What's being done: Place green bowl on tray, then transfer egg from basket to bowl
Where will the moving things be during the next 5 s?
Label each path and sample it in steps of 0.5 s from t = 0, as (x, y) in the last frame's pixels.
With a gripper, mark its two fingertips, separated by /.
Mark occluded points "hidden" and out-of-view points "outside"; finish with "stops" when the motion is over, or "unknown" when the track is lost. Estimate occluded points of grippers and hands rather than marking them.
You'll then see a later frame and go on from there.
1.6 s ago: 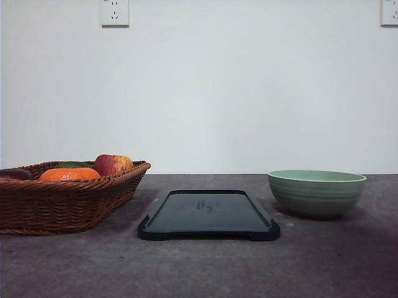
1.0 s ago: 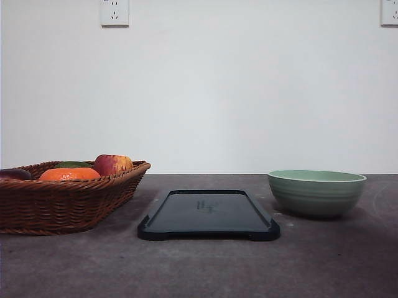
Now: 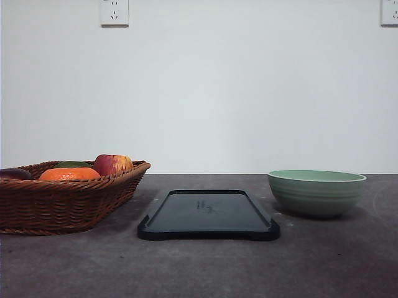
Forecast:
green bowl: (317, 194) (317, 194) (317, 194) (317, 194) (317, 194) (317, 194) (317, 194) (315, 184) (310, 154) (221, 132) (211, 160)
robot's left gripper: outside outside outside (33, 36)/(33, 36) (34, 48)/(51, 37) stops
robot's right gripper: outside outside outside (361, 66)/(361, 66) (349, 75)/(366, 82) (364, 88)/(384, 94) (354, 146)/(375, 151) (356, 190)/(359, 191) (345, 157)/(345, 157) (253, 128)/(253, 128) (235, 164)/(235, 164)

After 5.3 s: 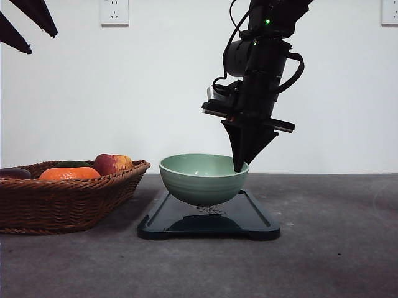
green bowl: (204, 179) (201, 186) (200, 189) stops
robot's left gripper: (33, 49)/(51, 37) (33, 49)/(51, 37) (33, 49)/(51, 37) (33, 49)/(51, 37) (35, 50)/(53, 38) (55, 78)/(76, 71) (82, 127)/(105, 124) (73, 170)/(97, 170) (70, 183)/(94, 183) (68, 191)/(93, 191) (71, 193)/(96, 192)
robot's right gripper: (232, 177)/(232, 177) (232, 187)/(234, 188) (226, 139)/(237, 142) (220, 104)/(231, 107) (264, 104)/(276, 108) (295, 114)/(308, 117) stops

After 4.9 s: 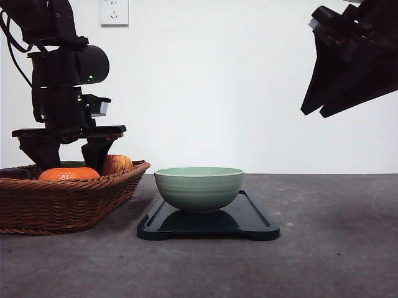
brown egg: hidden hidden hidden (70, 158) (101, 124) (167, 103) (195, 149) (198, 176) (198, 181) hidden hidden
robot's left gripper: (71, 193)/(96, 193) (70, 199)/(96, 199) (77, 203)/(89, 202) (74, 196)/(87, 196) (105, 128)/(117, 125) (180, 105)/(191, 101) (206, 159)/(218, 157) (208, 192)/(220, 191) (209, 190)/(222, 189) (207, 195)/(229, 194) (198, 191)/(220, 190)

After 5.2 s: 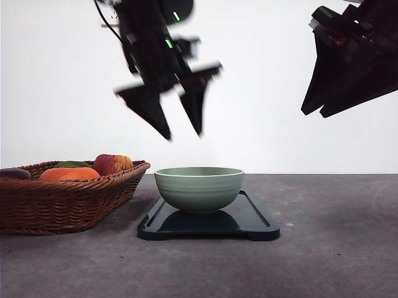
robot's left gripper: (181, 144)/(203, 141) (131, 127)/(154, 120) (41, 108)/(68, 99) (30, 101)/(36, 99) (32, 101)/(32, 101) outside outside outside stops
robot's right gripper: (297, 115)/(311, 118) (301, 119)/(314, 122) (301, 120)/(314, 122) (305, 90)/(309, 91) (304, 89)/(305, 89) (304, 89)/(305, 89) (303, 88)/(304, 88) (302, 86)/(303, 86) (338, 72)/(339, 72) outside outside

